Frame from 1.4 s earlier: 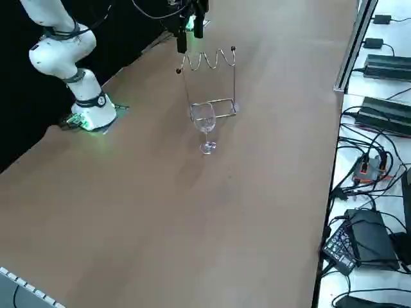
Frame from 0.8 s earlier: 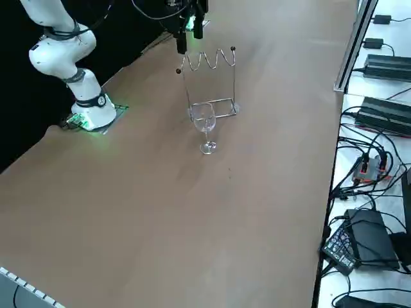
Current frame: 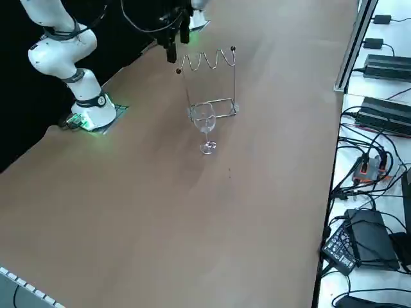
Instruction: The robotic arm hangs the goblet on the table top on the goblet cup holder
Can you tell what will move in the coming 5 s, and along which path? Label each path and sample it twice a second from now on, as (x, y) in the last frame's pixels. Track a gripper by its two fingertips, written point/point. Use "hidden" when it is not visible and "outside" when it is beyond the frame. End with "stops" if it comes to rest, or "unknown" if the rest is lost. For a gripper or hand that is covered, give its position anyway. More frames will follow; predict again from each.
black two-finger gripper: (171, 62)/(185, 43) (178, 84)/(185, 62) (185, 107)/(185, 81) (193, 124)/(188, 95) (202, 136)/(193, 103) (211, 147)/(199, 111) (213, 157)/(201, 124) (215, 157)/(203, 128) (217, 154)/(204, 128) stops

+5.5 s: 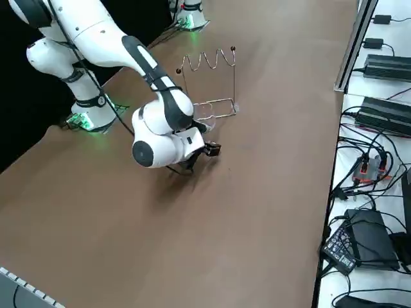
black two-finger gripper: (220, 150)/(207, 128) (222, 148)/(209, 126) (223, 148)/(210, 126) (223, 148)/(210, 126) (224, 148)/(211, 126) (225, 148)/(211, 126) (223, 146)/(212, 128) (222, 145)/(214, 131) (221, 144)/(215, 134) (219, 144)/(216, 138) (221, 143)/(218, 139)

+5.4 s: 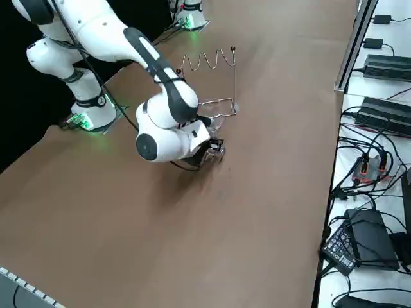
clear glass goblet: (213, 130) (215, 123) (221, 124) (225, 128) (227, 130) (227, 128) (217, 120) (208, 110) (208, 98) (215, 94) (222, 89)
black two-finger gripper: (222, 143)/(220, 139) (225, 141)/(222, 135) (225, 140)/(223, 134) (225, 141)/(224, 134) (222, 141)/(222, 134) (216, 139)/(218, 132) (203, 125)/(205, 119) (192, 109)/(195, 104) (192, 92)/(196, 87) (202, 84)/(205, 80) (211, 77)/(215, 73)

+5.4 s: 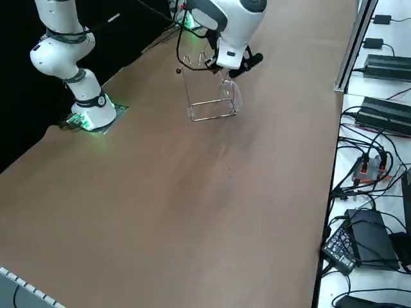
clear glass goblet: (227, 85) (227, 81) (228, 76) (227, 75) (227, 75) (228, 74) (229, 73) (230, 72) (230, 72) (227, 74) (223, 75)
black two-finger gripper: (218, 71)/(222, 68) (219, 67)/(222, 64) (219, 63)/(223, 60) (219, 62)/(223, 59) (219, 62)/(223, 59) (220, 61)/(224, 58) (221, 59)/(225, 56) (222, 59)/(226, 55) (222, 59)/(226, 56) (220, 60)/(224, 57) (218, 62)/(222, 59)

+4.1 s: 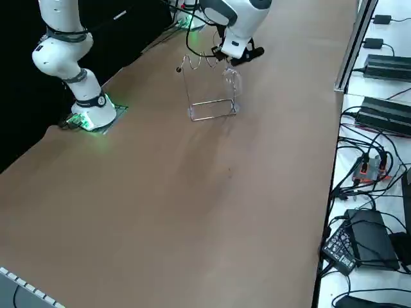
clear glass goblet: (230, 73) (226, 74) (222, 76) (224, 82) stops
black two-finger gripper: (222, 59)/(226, 56) (220, 61)/(223, 57) (217, 63)/(221, 59) (216, 64)/(223, 56) (217, 61)/(226, 50) (218, 64)/(228, 50) (218, 74)/(229, 60) (216, 81)/(230, 67) (209, 74)/(225, 59) (204, 54)/(219, 39) (201, 44)/(216, 28)

